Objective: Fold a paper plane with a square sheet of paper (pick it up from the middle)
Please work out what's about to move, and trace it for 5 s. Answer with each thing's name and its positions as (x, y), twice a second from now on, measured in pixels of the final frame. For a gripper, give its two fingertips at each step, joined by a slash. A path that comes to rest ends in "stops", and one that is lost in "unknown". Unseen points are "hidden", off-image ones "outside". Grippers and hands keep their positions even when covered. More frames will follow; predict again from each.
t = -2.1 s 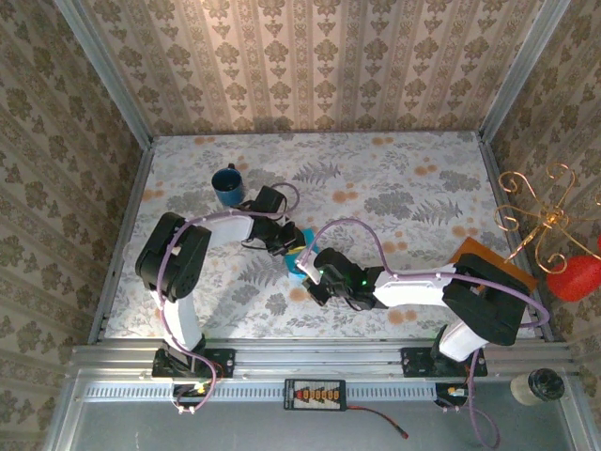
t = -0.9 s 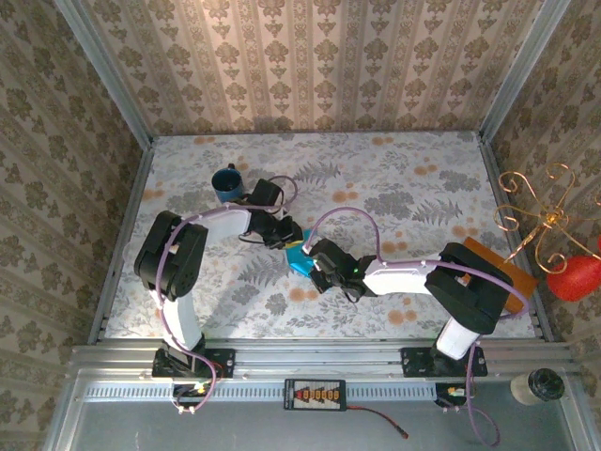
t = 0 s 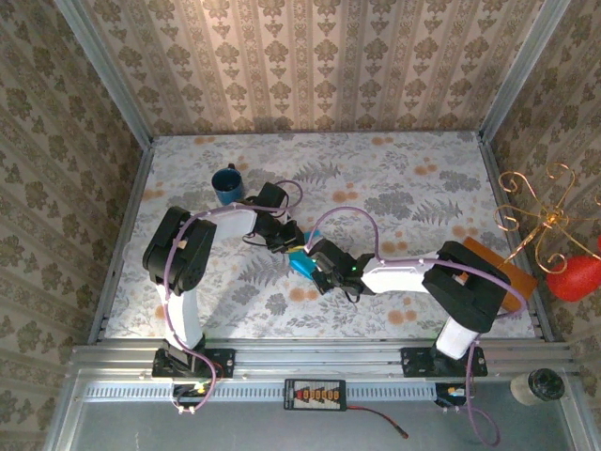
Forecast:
robot's left gripper: (300, 248)/(303, 247) (300, 248)/(303, 247) (300, 248)/(303, 247) (273, 230)/(277, 227) (287, 251)/(289, 249) (297, 256)/(297, 256) (298, 262)/(298, 262) stops
robot's right gripper: (321, 269)/(321, 268) (320, 268)/(320, 268) (320, 268)/(320, 268) (314, 265)/(314, 265) (312, 264)/(312, 264) (312, 264)/(312, 264) (312, 264)/(312, 264) (312, 264)/(312, 264) (312, 264)/(312, 264) (312, 264)/(312, 264) (324, 251)/(332, 249)

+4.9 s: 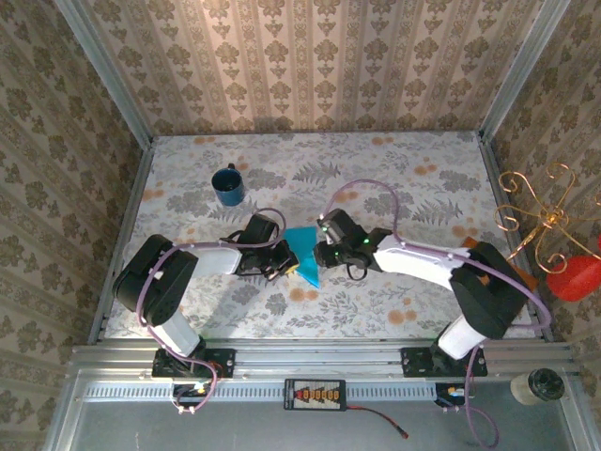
robot's right gripper: (320, 253)/(329, 250) (316, 264)/(316, 264) (309, 276)/(309, 276) (304, 273)/(304, 273) (305, 274)/(305, 274) (307, 276)/(307, 276) (317, 285)/(317, 285) (321, 284)/(322, 284) (311, 278)/(312, 278) stops

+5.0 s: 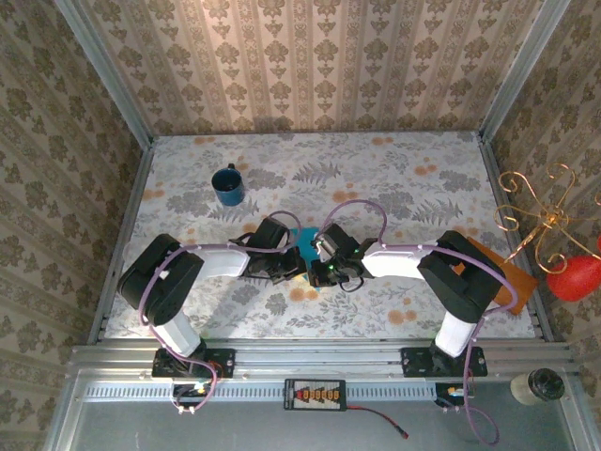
robot's left gripper: (306, 271)/(306, 271) (299, 265)/(299, 265) (278, 250)/(278, 250) (277, 252)/(282, 249) (286, 264)/(294, 259) (290, 265)/(297, 260) (298, 258)/(302, 254) (298, 255)/(301, 252) (299, 255)/(300, 254) (296, 244)/(297, 244) (297, 248)/(298, 248)
robot's right gripper: (313, 280)/(313, 279) (315, 280)/(316, 280) (318, 278)/(318, 278) (313, 261)/(319, 260) (314, 259)/(320, 260) (317, 261)/(323, 262) (319, 261)/(323, 261) (320, 262)/(324, 262) (320, 260)/(328, 261) (320, 258)/(333, 251) (310, 268)/(318, 262)

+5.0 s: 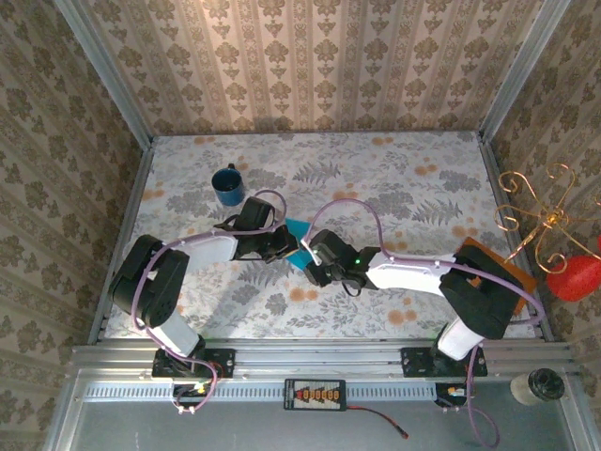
robot's left gripper: (297, 248)/(298, 248) (297, 249)/(298, 249) (298, 249)/(298, 249) (297, 250)/(299, 248) (287, 245)/(292, 241) (268, 253)/(273, 246) (283, 258)/(289, 252) (294, 258)/(301, 251) (295, 257)/(302, 250) (309, 252)/(312, 249) (313, 247)/(315, 245)

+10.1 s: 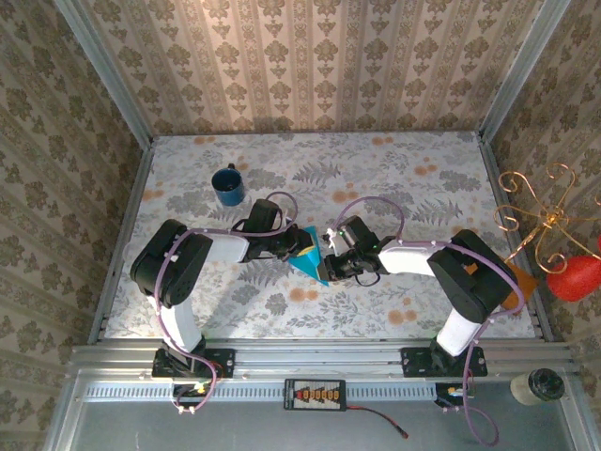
robot's right gripper: (320, 273)/(325, 272) (322, 273)/(324, 273) (322, 273)/(325, 273) (323, 271)/(327, 270) (325, 273)/(328, 273) (326, 277)/(328, 277) (326, 278)/(328, 277) (326, 278)/(328, 277) (326, 278)/(328, 277) (327, 278)/(329, 278) (331, 283)/(334, 282)

